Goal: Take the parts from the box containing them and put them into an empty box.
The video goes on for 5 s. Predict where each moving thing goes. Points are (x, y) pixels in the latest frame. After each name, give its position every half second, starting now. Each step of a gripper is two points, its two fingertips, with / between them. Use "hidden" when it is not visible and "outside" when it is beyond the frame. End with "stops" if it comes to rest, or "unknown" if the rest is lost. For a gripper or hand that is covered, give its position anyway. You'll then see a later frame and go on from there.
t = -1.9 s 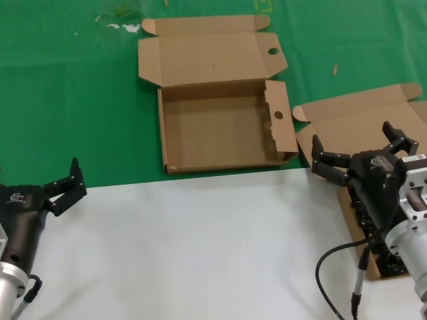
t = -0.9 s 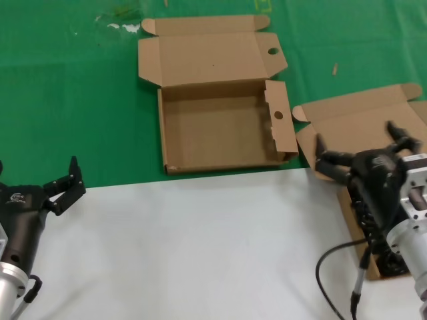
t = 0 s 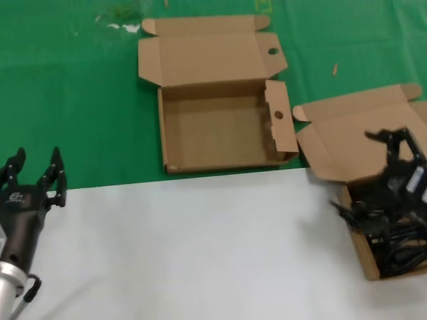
bundled black power cable: (398, 206) (398, 206) (398, 206) (397, 204) (393, 193) (361, 154) (267, 98) (247, 105) (227, 112) (211, 118) (211, 118)
robot's left gripper: (21, 151)/(54, 150) (21, 151)/(54, 150) (36, 149)/(41, 149) stops
robot's right gripper: (330, 201)/(367, 136) (399, 248)/(392, 178) (391, 230)/(381, 172) (386, 220)/(381, 184) (385, 210)/(384, 192) (360, 162)/(359, 151) (243, 104)/(242, 93) (205, 129)/(204, 120) (212, 125)/(211, 109) (223, 115)/(229, 79) (222, 139)/(244, 75)

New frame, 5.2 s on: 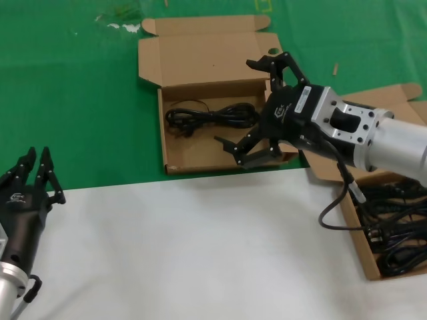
robot's left gripper: (34, 149)/(42, 149) (23, 150)/(52, 150) (10, 154)/(62, 153) outside/(71, 157) stops
robot's right gripper: (218, 138)/(246, 70) (216, 127)/(261, 60) (233, 115)/(290, 62) (264, 114)/(329, 79) (305, 130)/(372, 112) (317, 137)/(385, 125) stops

